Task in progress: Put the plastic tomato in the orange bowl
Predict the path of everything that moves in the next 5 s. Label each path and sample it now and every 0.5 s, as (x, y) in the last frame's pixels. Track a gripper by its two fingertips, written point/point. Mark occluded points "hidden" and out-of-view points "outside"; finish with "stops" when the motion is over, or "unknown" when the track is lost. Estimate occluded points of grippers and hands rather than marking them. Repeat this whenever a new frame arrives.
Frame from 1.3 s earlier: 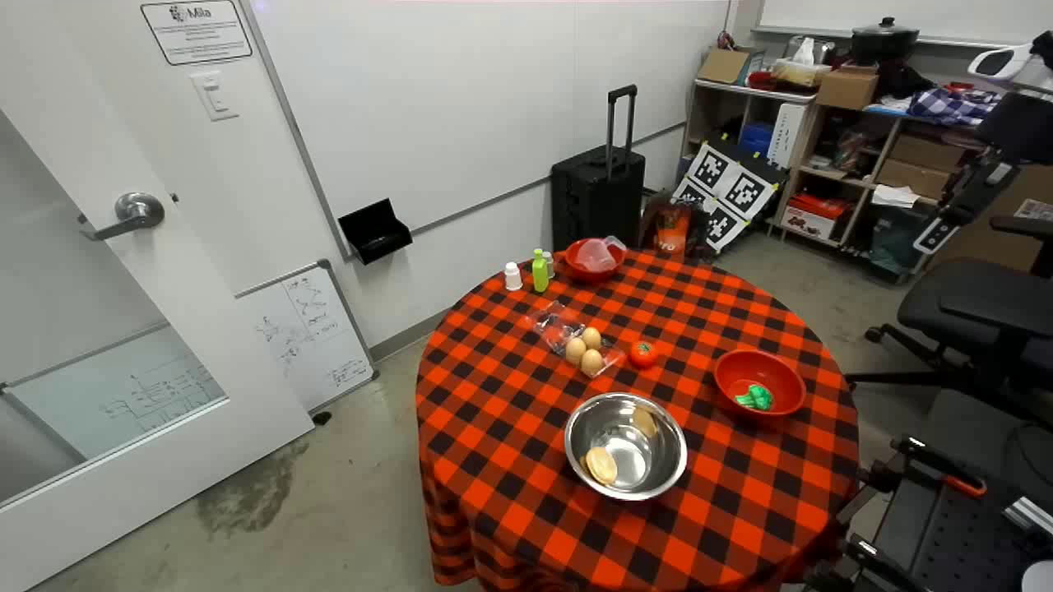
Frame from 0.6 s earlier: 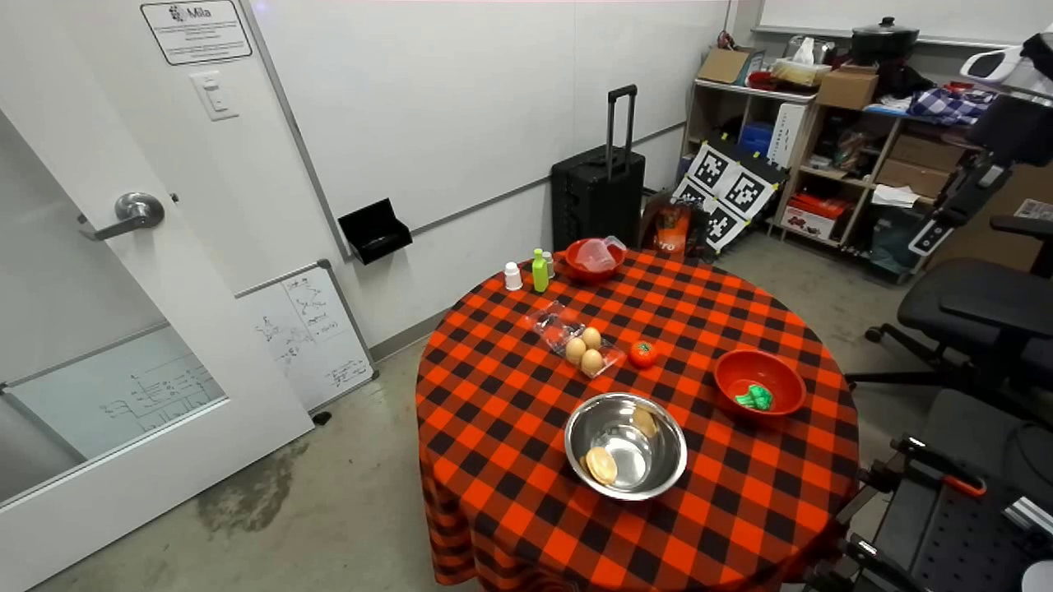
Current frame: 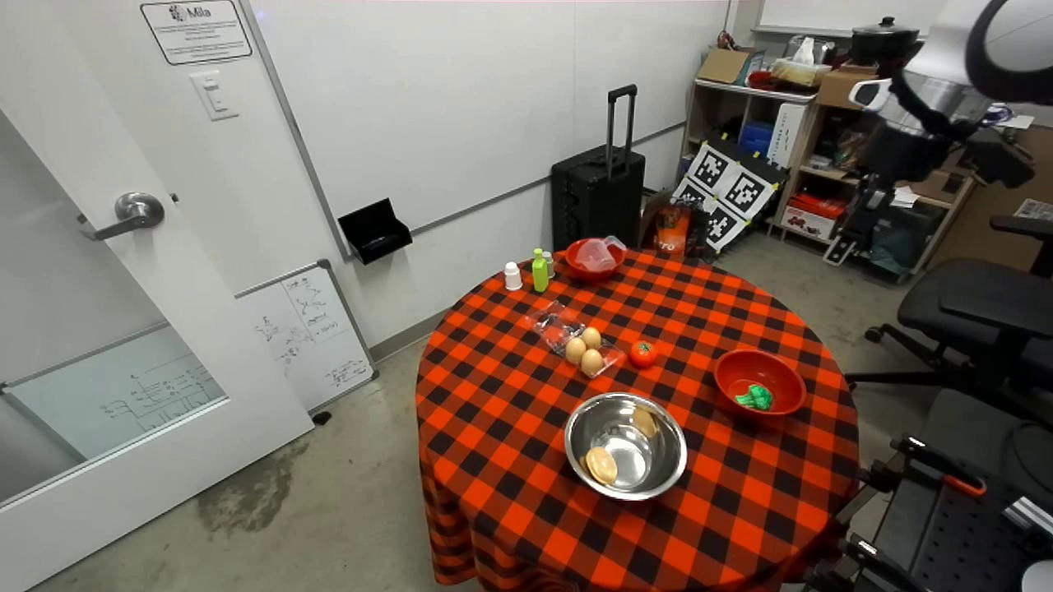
red plastic tomato: (643, 354) (643, 354) (643, 354) (643, 354) (643, 354) (643, 354) (643, 354) (643, 354) (644, 354) (650, 348) (682, 336)
gripper: (837, 238)/(829, 261) (757, 260)/(748, 285) (702, 278)/(692, 302) (673, 300)/(663, 323) (651, 318)/(641, 340) (644, 331)/(637, 354) (641, 339)/(634, 363) (646, 341)/(637, 365) (645, 349)/(639, 364) (648, 346)/(640, 362) (680, 330)/(671, 345)

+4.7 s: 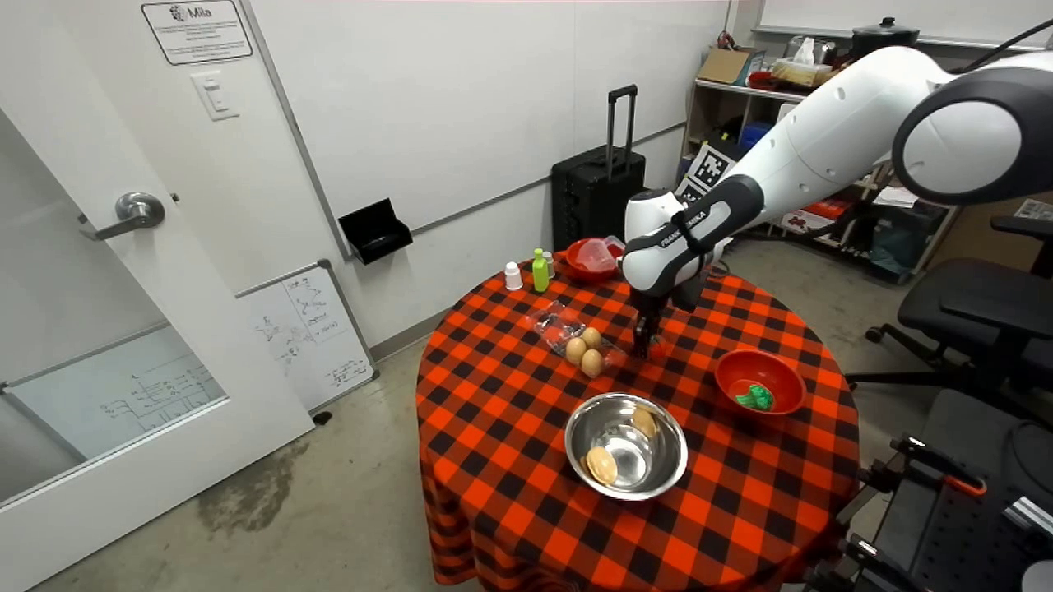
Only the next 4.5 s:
red plastic tomato: (653, 345) (696, 331) (720, 343) (742, 357) (757, 368) (752, 373) stops
gripper: (653, 342)/(646, 358) (697, 326)/(687, 340) (750, 342)/(735, 353) (763, 361)/(745, 371) (764, 366)/(744, 376) (759, 372)/(739, 383) (756, 371)/(732, 383) (758, 363)/(727, 377) (752, 340)/(722, 356) (743, 328)/(717, 348)

